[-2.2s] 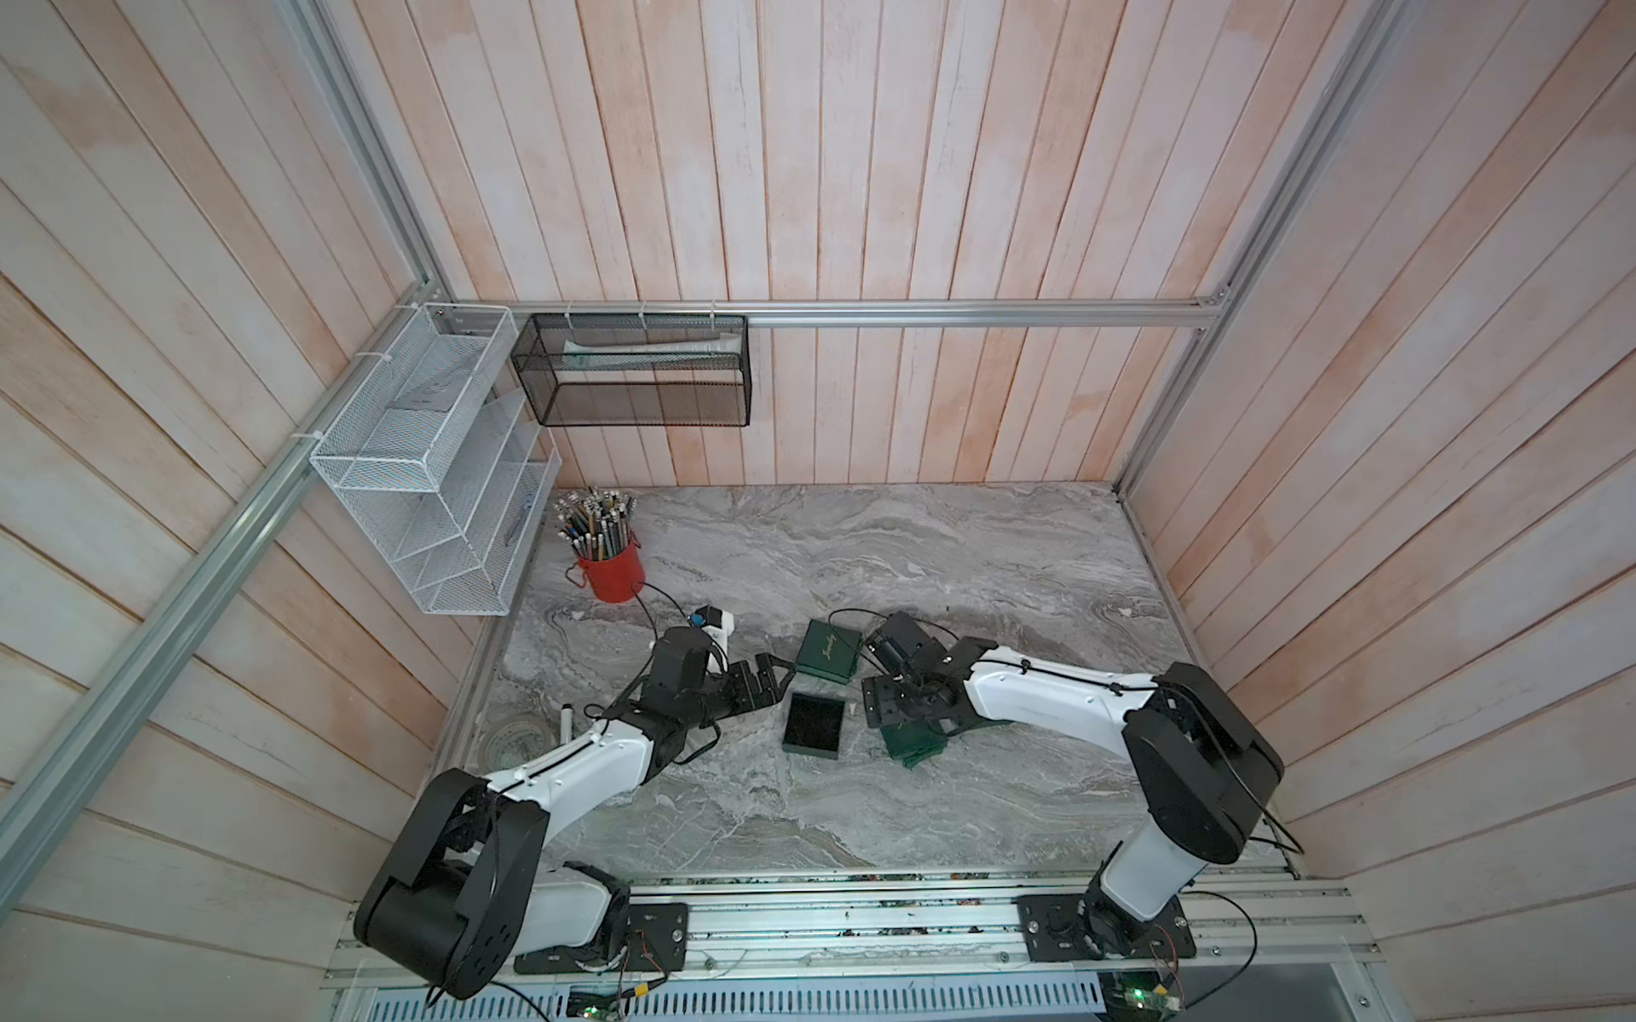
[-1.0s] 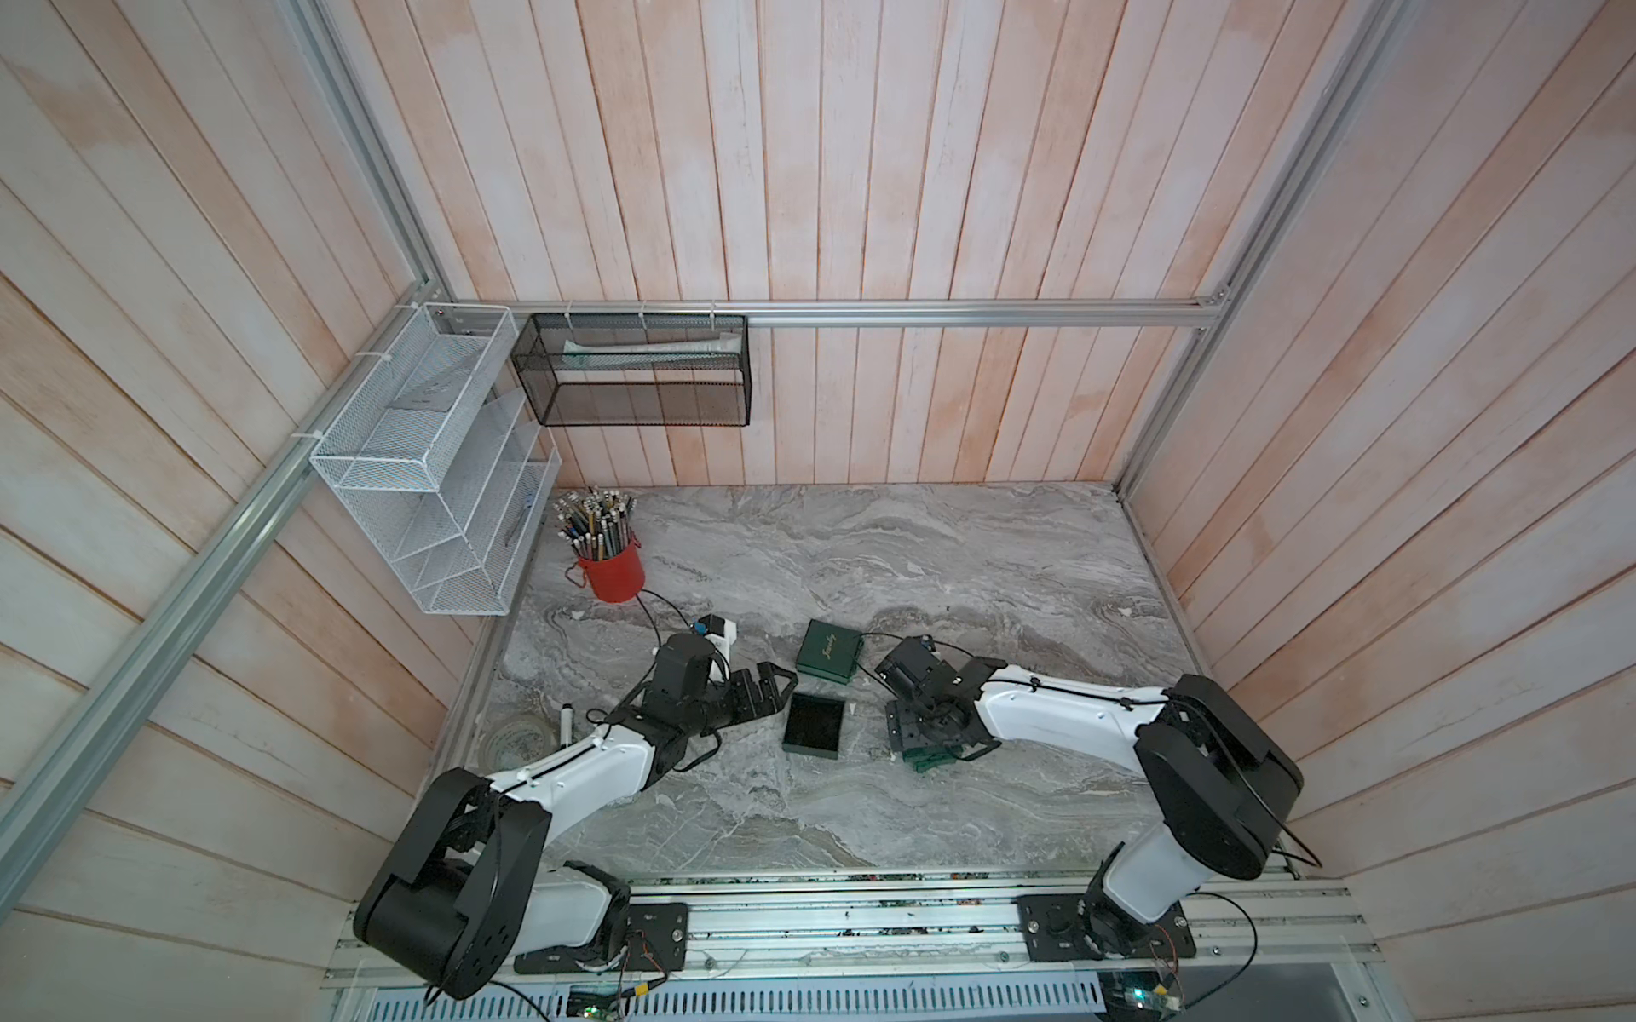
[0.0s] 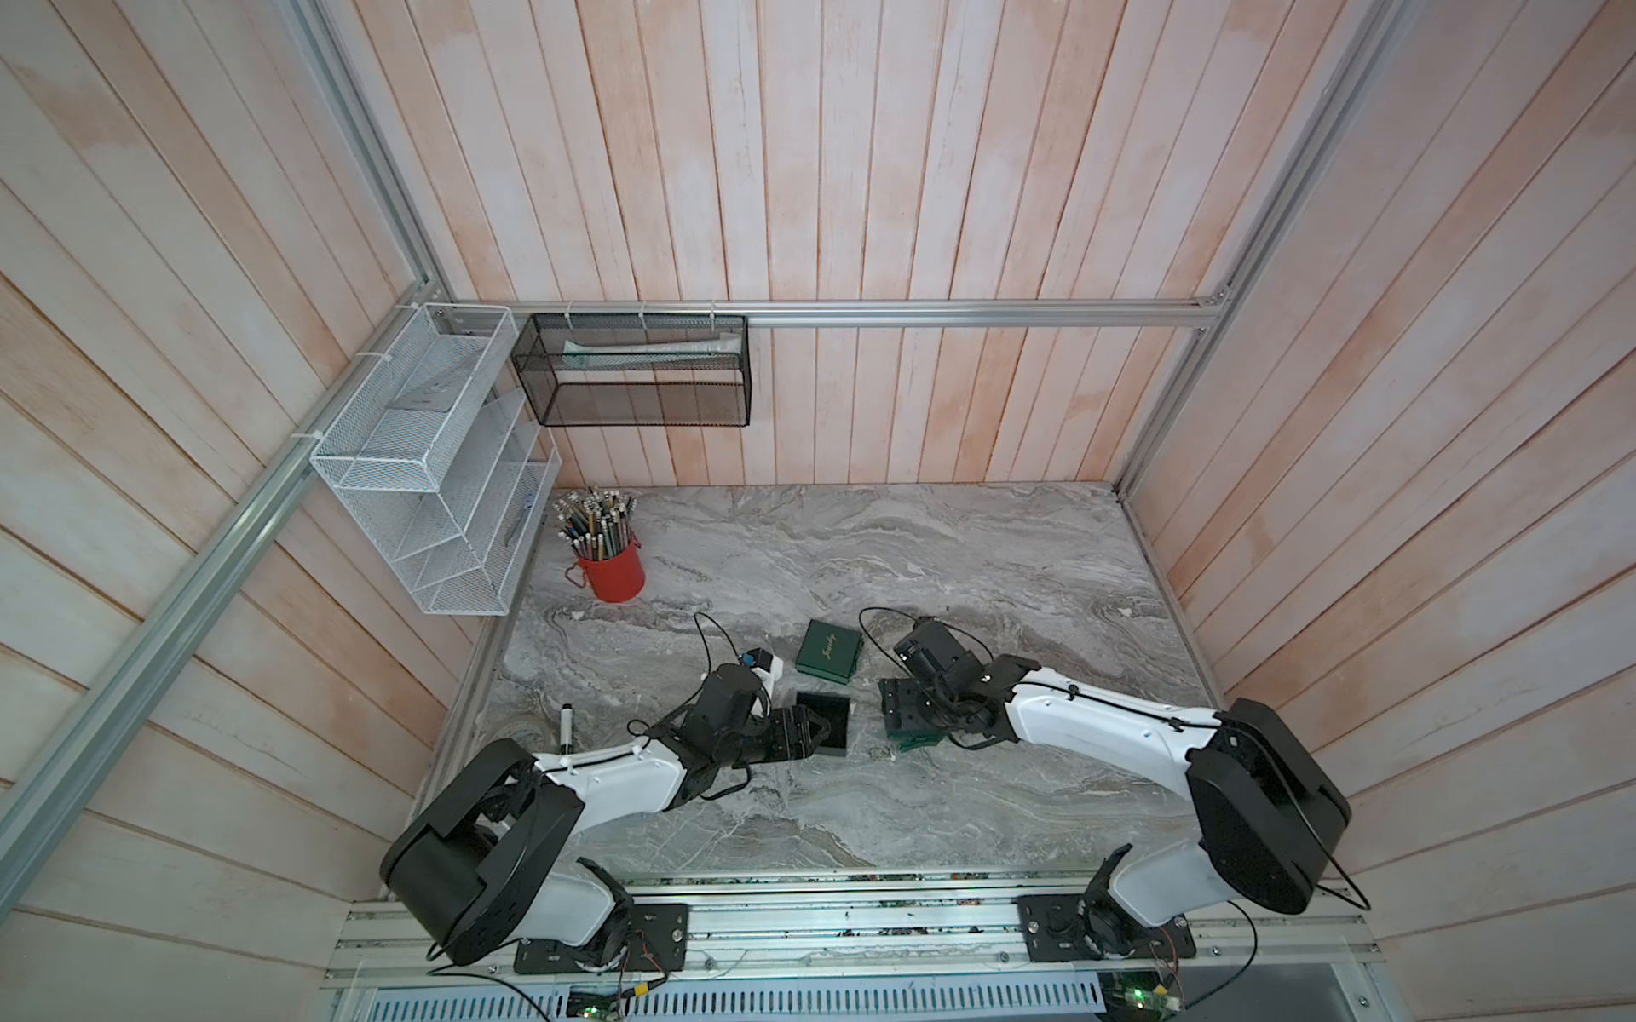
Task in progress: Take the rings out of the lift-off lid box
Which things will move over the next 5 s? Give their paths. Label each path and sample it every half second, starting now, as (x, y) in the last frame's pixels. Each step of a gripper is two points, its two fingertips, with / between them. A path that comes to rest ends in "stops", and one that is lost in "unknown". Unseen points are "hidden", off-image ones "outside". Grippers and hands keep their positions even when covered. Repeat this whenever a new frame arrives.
green lift-off lid: (915, 718) (915, 718) (905, 710) (886, 710) (867, 710) (856, 712) (852, 714) stops
robot's left gripper: (793, 733)/(829, 727) (827, 714)/(861, 711) (771, 693)/(807, 683) (753, 700)/(789, 687) stops
robot's right gripper: (886, 706)/(936, 705) (888, 708)/(939, 705) (869, 704)/(918, 697) (836, 700)/(884, 686) (829, 709)/(878, 694) (832, 704)/(882, 691) (822, 710)/(874, 700) stops

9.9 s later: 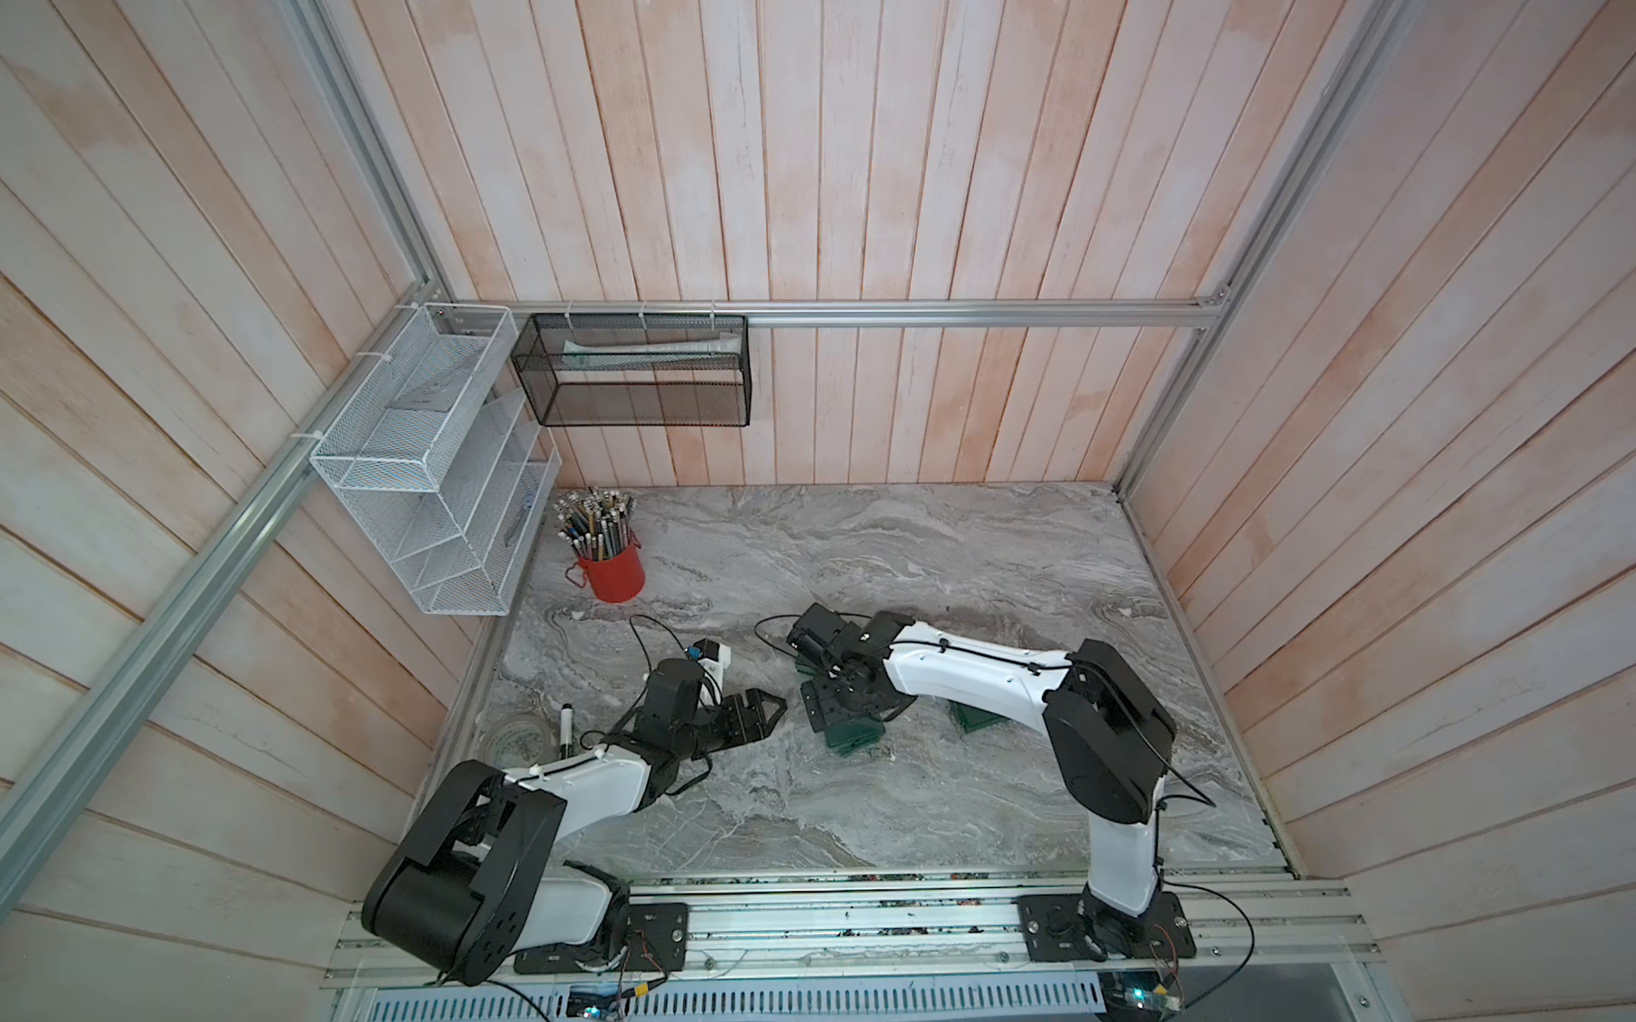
robot's left gripper: (749, 715)/(785, 705) (776, 677)/(815, 677) (813, 669)/(856, 691) (815, 674)/(852, 695) (828, 681)/(859, 698) (834, 685)/(860, 698) (840, 693)/(860, 702) stops
robot's right gripper: (819, 714)/(874, 697) (858, 679)/(918, 679) (867, 688)/(923, 693) (879, 686)/(934, 693) (883, 685)/(939, 693) (886, 687)/(942, 696) (888, 691)/(944, 699) (886, 692)/(943, 700) (882, 693)/(938, 701) (872, 693)/(928, 700) (864, 698)/(918, 705)

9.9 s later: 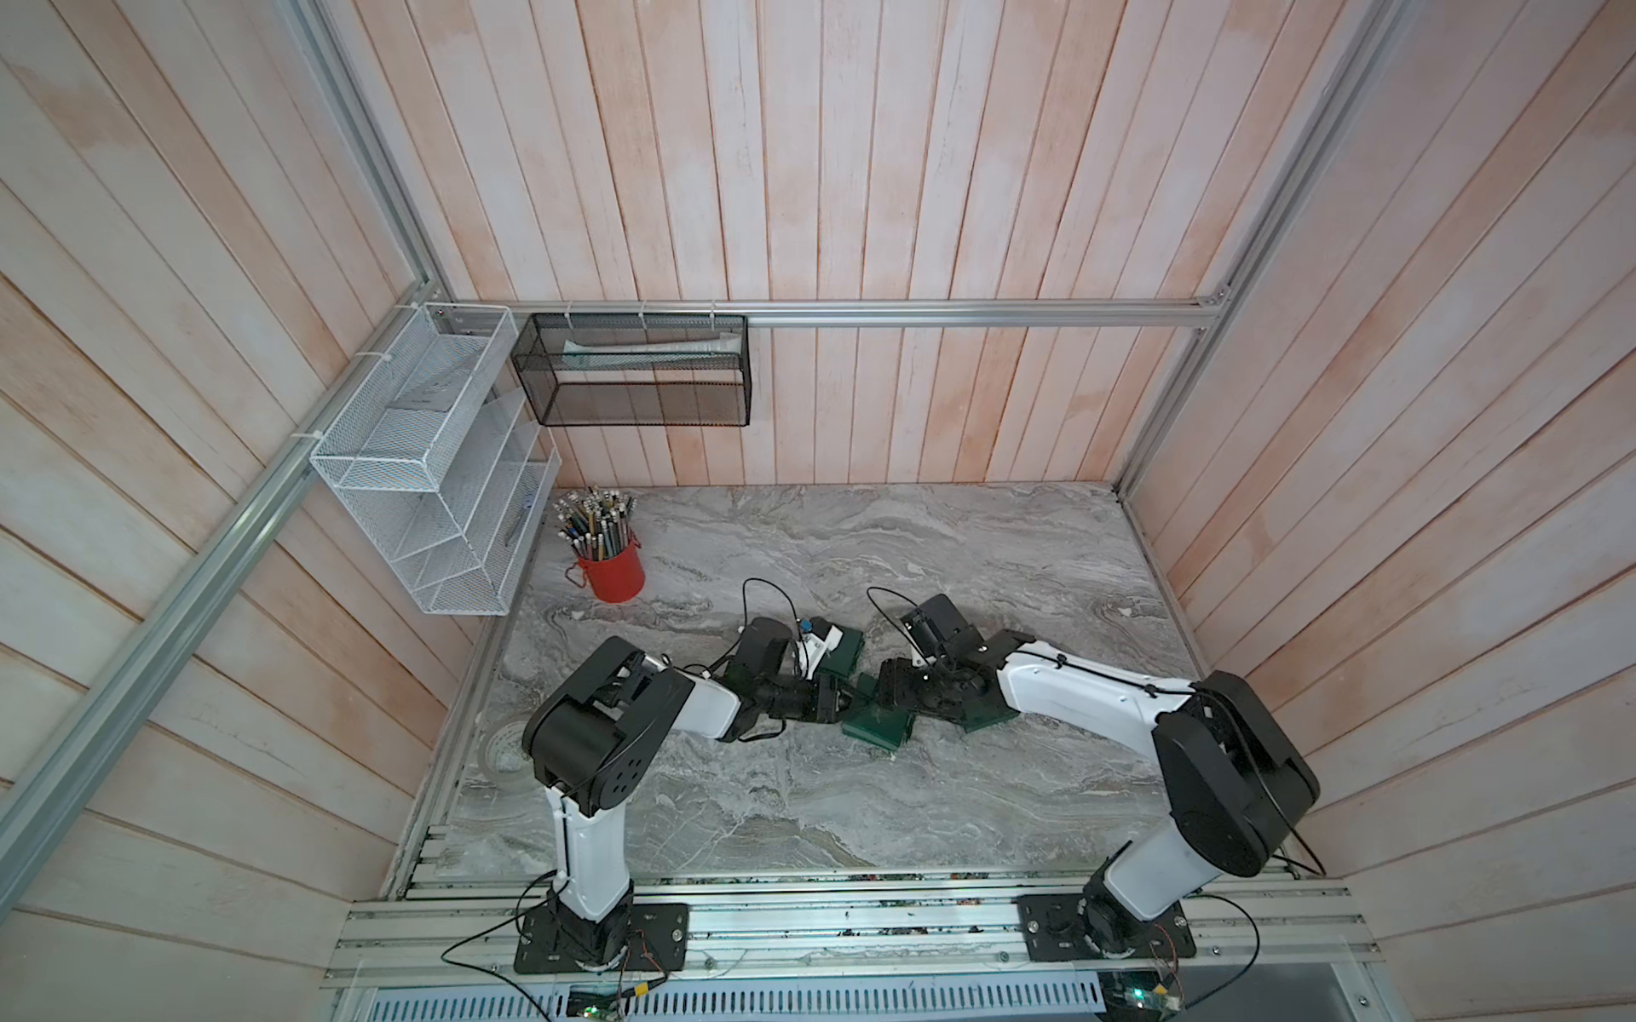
robot's left gripper: (855, 707)/(870, 707) (808, 701)/(846, 695) (780, 701)/(821, 693) (777, 708)/(818, 698) (777, 707)/(818, 698) (777, 707)/(818, 697) (777, 709)/(818, 699) (778, 708)/(819, 697) (779, 707)/(820, 696) stops
robot's right gripper: (872, 697)/(912, 704) (868, 694)/(920, 688) (855, 730)/(909, 705) (861, 715)/(914, 684) (858, 722)/(904, 687) (861, 728)/(905, 690) (862, 730)/(904, 692) (865, 721)/(901, 687) stops

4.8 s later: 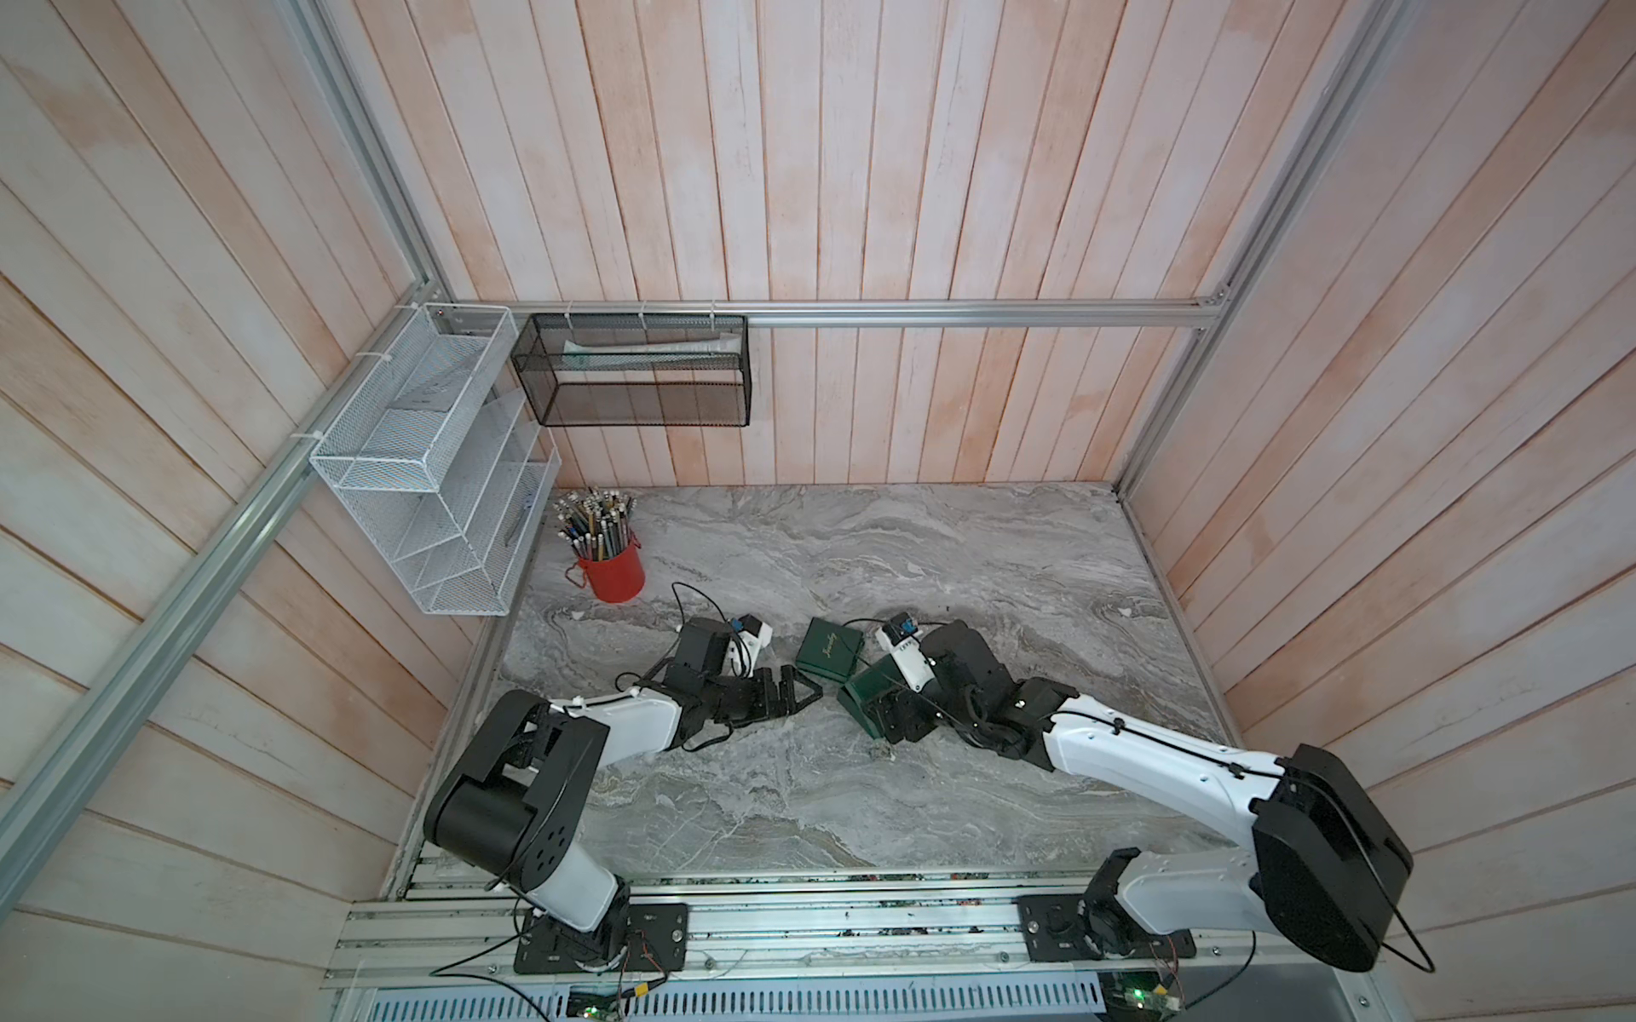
box base with black insert: (877, 703) (875, 705) (865, 731) stops
green lift-off lid: (877, 695) (877, 693) (881, 685) (884, 692) (877, 721) (871, 734) stops
robot's left gripper: (782, 703)/(821, 693) (804, 705)/(841, 696) (817, 705)/(854, 697) (795, 703)/(834, 693) (746, 683)/(787, 668) stops
robot's right gripper: (864, 707)/(905, 681) (859, 707)/(899, 683) (862, 693)/(902, 673) (869, 704)/(910, 680) (848, 730)/(888, 700) (846, 738)/(890, 710) stops

